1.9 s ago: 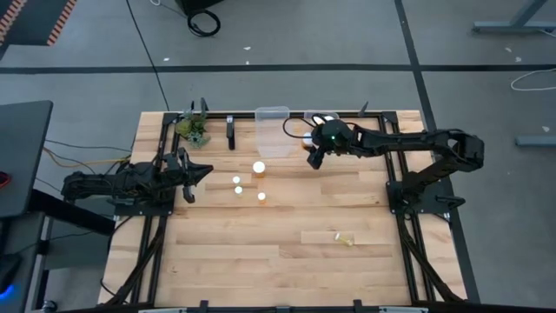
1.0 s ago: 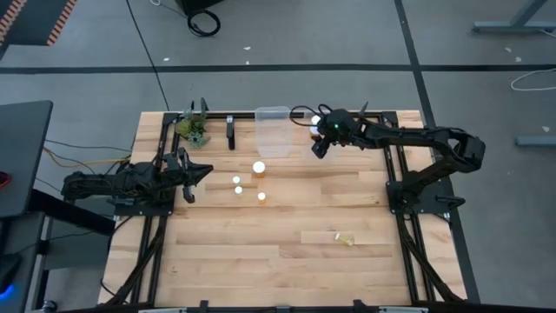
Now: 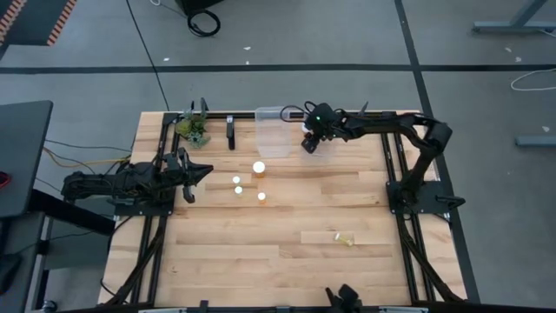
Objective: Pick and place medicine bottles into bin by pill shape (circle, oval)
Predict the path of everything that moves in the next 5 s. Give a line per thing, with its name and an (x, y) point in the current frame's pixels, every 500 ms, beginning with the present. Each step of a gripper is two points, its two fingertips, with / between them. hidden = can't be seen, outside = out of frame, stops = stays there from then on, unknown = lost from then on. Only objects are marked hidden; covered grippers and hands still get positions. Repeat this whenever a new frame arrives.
robot's right gripper: (305, 137)/(311, 130) (308, 137)/(315, 131) (309, 140)/(317, 134) (309, 140)/(317, 134) (308, 141)/(317, 134) (309, 140)/(317, 134) (310, 142)/(318, 135) (315, 138)/(323, 129) (310, 160)/(316, 149) (312, 199)/(315, 186) (324, 236)/(327, 224)

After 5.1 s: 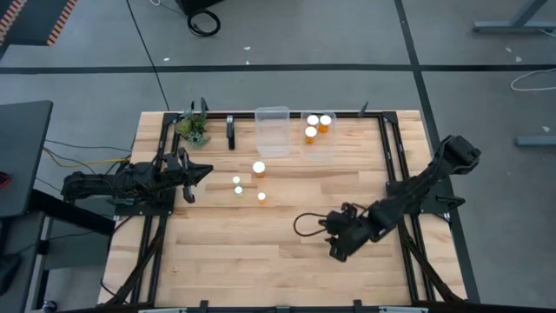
small yellowish pill bottle with white cap: hidden hidden hidden hidden hidden hidden hidden (303, 207) (295, 205) (286, 204) (278, 191)
robot's right gripper: (326, 240)/(330, 228) (338, 243)/(343, 232) (340, 242)/(346, 232) (343, 240)/(348, 231) (343, 238)/(347, 231) (338, 235)/(341, 230) (322, 225)/(325, 219) (306, 214)/(309, 208) (294, 208)/(295, 201) (285, 209)/(285, 202) (275, 192)/(274, 184)

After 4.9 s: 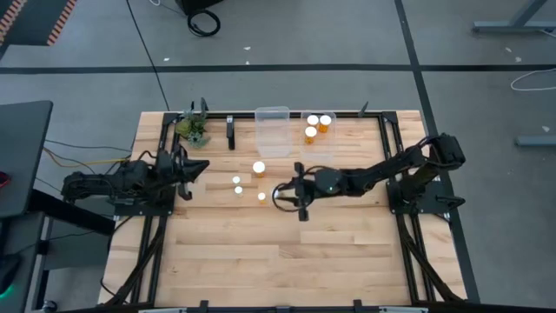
small yellowish pill bottle with white cap: (279, 195) (275, 174) (273, 170) (272, 170) (271, 170) (270, 170) stops
robot's left gripper: (209, 161)/(209, 162) (221, 167)/(221, 167) (234, 165)/(236, 169) (258, 167)/(260, 176) (278, 167)/(279, 179) (279, 164)/(281, 175) (279, 166)/(280, 173) (279, 168)/(280, 175) (277, 172)/(278, 178) stops
robot's right gripper: (275, 197)/(275, 190) (272, 177)/(271, 170) (270, 168)/(270, 161) (268, 170)/(267, 162) (267, 174)/(267, 166) (267, 175)/(267, 167) (267, 174)/(267, 166) (267, 176)/(267, 166) (267, 177)/(266, 167) (267, 177)/(266, 168) (268, 181)/(267, 170)

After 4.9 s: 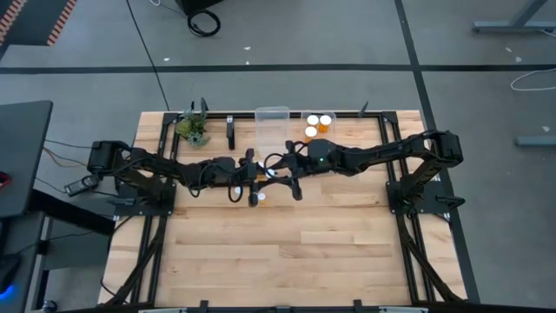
small yellowish pill bottle with white cap: (269, 175) (269, 174) (269, 173) (269, 172) (270, 169) (271, 162) (271, 154) (262, 143) (261, 125) stops
robot's left gripper: (277, 173)/(277, 179) (277, 173)/(277, 179) (277, 173)/(277, 179) (276, 169)/(277, 179) (268, 163)/(270, 178) (246, 168)/(248, 180) (234, 167)/(236, 179) stops
robot's right gripper: (268, 181)/(267, 170) (267, 180)/(266, 168) (267, 177)/(266, 169) (266, 176)/(266, 168) (267, 174)/(267, 167) (267, 165)/(268, 158) (267, 157)/(268, 150) (258, 146)/(260, 140) (258, 125)/(260, 120) (260, 124)/(262, 119) (262, 124)/(264, 120)

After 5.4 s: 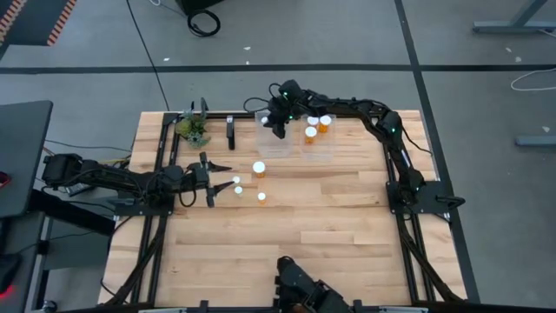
small yellowish pill bottle with white cap: (267, 124) (268, 123) (269, 125) (270, 128) (269, 127) (265, 122) (261, 123) (250, 136) (246, 141) stops
robot's left gripper: (232, 168)/(235, 181) (232, 168)/(235, 181) (232, 169)/(235, 181) (232, 168)/(235, 181) (232, 165)/(235, 177) (229, 150)/(234, 160) (241, 143)/(246, 154) (247, 136)/(252, 146) (251, 137)/(256, 147) stops
robot's right gripper: (264, 126)/(265, 121) (265, 126)/(265, 121) (266, 129)/(266, 124) (269, 130)/(269, 125) (267, 130)/(267, 125) (262, 124)/(262, 119) (258, 126)/(257, 120) (248, 139)/(246, 133) (244, 145)/(241, 138) stops

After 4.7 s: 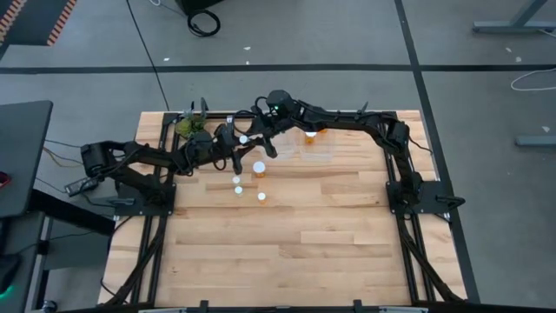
small yellowish pill bottle with white cap: (245, 142) (246, 143) (247, 144) (247, 150) (253, 153) (255, 161) stops
robot's left gripper: (253, 140)/(255, 145) (253, 142)/(255, 146) (253, 145)/(255, 149) (252, 153)/(254, 157) (256, 157)/(257, 161) (259, 163)/(260, 168) (258, 164)/(259, 169) (259, 163)/(260, 167) stops
robot's right gripper: (243, 145)/(241, 139) (244, 146)/(242, 140) (248, 148)/(245, 141) (253, 152)/(251, 145) (263, 150)/(261, 137) (263, 159)/(261, 145) (261, 163)/(258, 149) (257, 164)/(254, 150) (255, 163)/(253, 150) stops

